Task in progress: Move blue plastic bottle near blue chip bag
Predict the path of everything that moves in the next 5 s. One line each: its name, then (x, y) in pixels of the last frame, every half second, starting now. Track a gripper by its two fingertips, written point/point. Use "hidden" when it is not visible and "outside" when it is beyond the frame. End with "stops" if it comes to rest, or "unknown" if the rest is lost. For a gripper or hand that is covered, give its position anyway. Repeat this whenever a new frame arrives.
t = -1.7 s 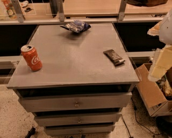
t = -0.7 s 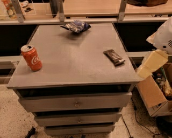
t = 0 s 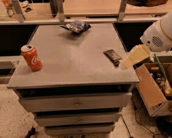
robot gripper with yellow fingers: (121, 68)/(141, 39) (117, 62)/(138, 36) (114, 61)/(132, 34) (112, 63)/(125, 34) (102, 65)/(114, 34) (89, 67)/(101, 34) (72, 69)/(85, 33) (55, 69)/(70, 32) (44, 65)/(58, 30) (44, 60)/(59, 32) (46, 57)/(61, 37)

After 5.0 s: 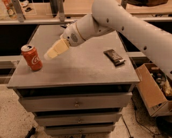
robot gripper with yellow fingers: (46, 57)/(61, 37) (47, 63)/(59, 39) (47, 69)/(58, 40) (40, 72)/(56, 42) (35, 70)/(55, 43) (30, 69)/(51, 45) (23, 71)/(44, 46) (16, 72)/(37, 46) (13, 70)/(32, 46) (14, 67)/(30, 48) (20, 60)/(28, 51)

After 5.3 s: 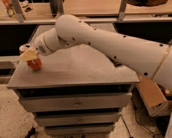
red Coca-Cola can: (31, 57) (37, 49) (46, 41) (56, 33) (61, 28) (66, 26) (70, 25) (74, 26) (79, 27) (79, 28) (77, 30)
robot gripper with yellow fingers: (21, 58)/(30, 49) (29, 50)/(37, 41) (38, 41)/(46, 33) (47, 31)/(55, 25) (53, 26)/(60, 20) (58, 23)/(65, 18) (62, 22)/(68, 17) (67, 23)/(73, 18) (72, 24)/(78, 20) (72, 25)/(78, 20) (71, 27)/(77, 22)

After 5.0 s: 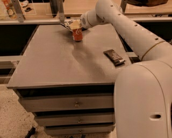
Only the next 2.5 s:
robot gripper with yellow fingers: (71, 27)/(77, 22) (71, 28)/(77, 23) (70, 29)/(76, 24) (68, 30)/(75, 20) (69, 28)/(76, 19) (76, 26)/(84, 17)

